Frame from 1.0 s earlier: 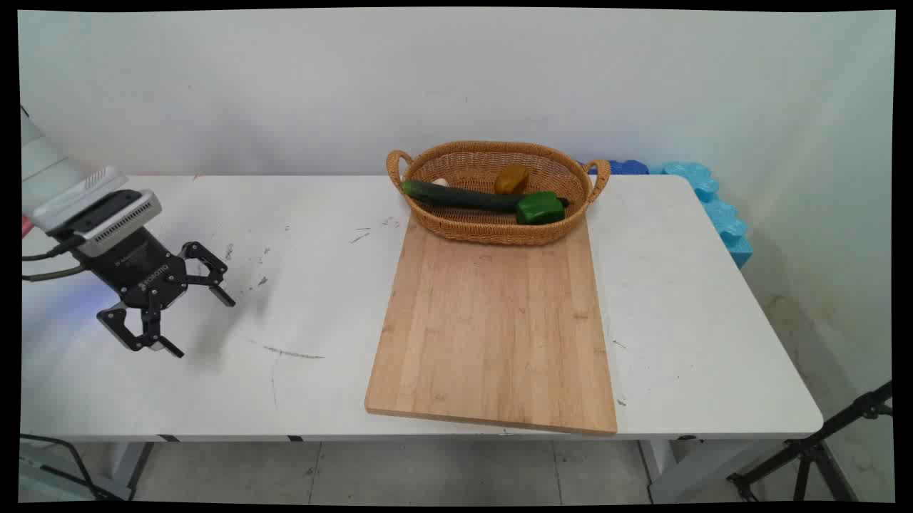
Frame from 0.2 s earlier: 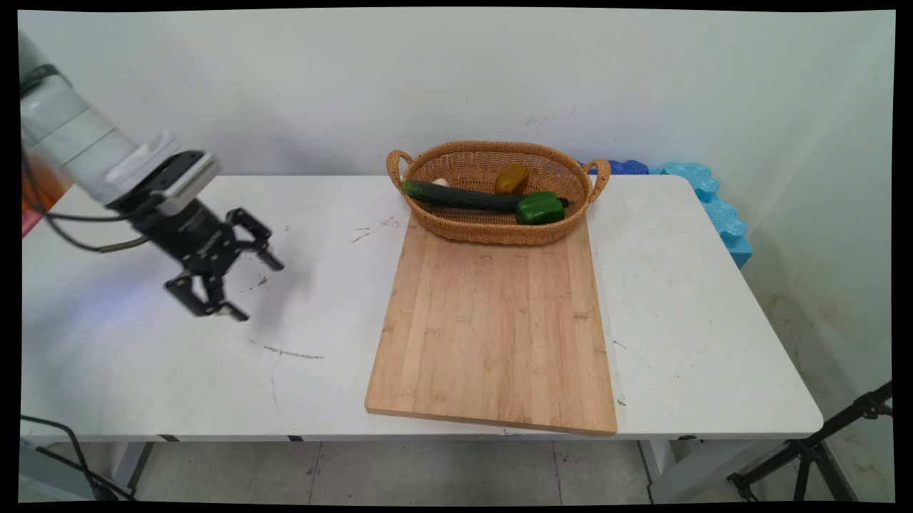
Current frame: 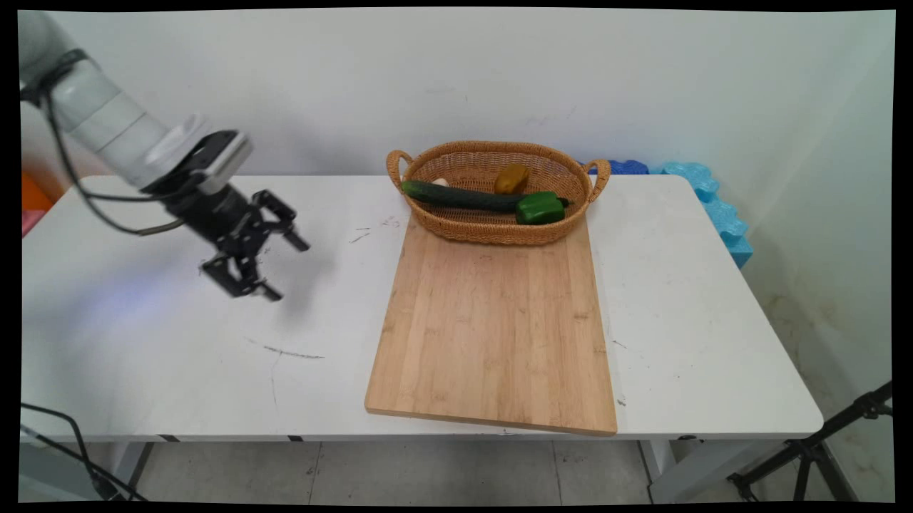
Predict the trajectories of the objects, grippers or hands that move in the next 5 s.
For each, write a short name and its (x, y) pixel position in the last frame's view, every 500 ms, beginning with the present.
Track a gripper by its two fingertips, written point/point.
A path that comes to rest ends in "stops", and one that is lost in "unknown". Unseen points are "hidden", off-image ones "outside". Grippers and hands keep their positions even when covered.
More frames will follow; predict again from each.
dark green cucumber: (481, 200) (481, 200) (481, 200) (481, 200) (481, 200) (481, 199) (481, 198) (480, 180) (469, 161) (460, 168) (459, 207)
black two-finger gripper: (278, 298)/(307, 248) (357, 249)/(369, 202) (409, 214)/(412, 170) (439, 194)/(441, 157) (459, 202)/(456, 165) (468, 211)/(465, 182) (472, 209)/(468, 191) (468, 191)/(465, 173) (456, 174)/(456, 155) (447, 181)/(447, 161) (445, 220)/(444, 198)

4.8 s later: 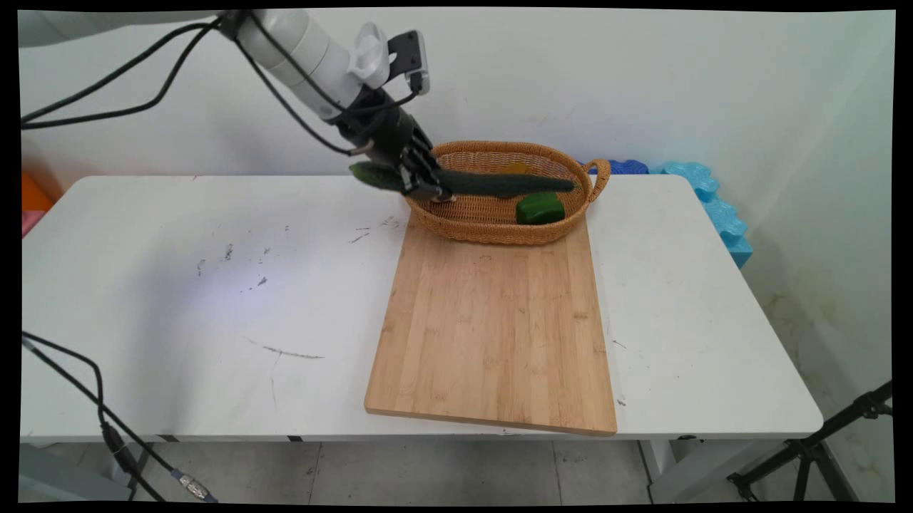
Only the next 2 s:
dark green cucumber: (458, 182) (460, 244) (462, 306) (465, 332) (467, 359)
black two-finger gripper: (445, 195)/(444, 174) (446, 258)/(444, 234) (447, 321)/(444, 294) (449, 347)/(447, 318) (451, 374)/(450, 342)

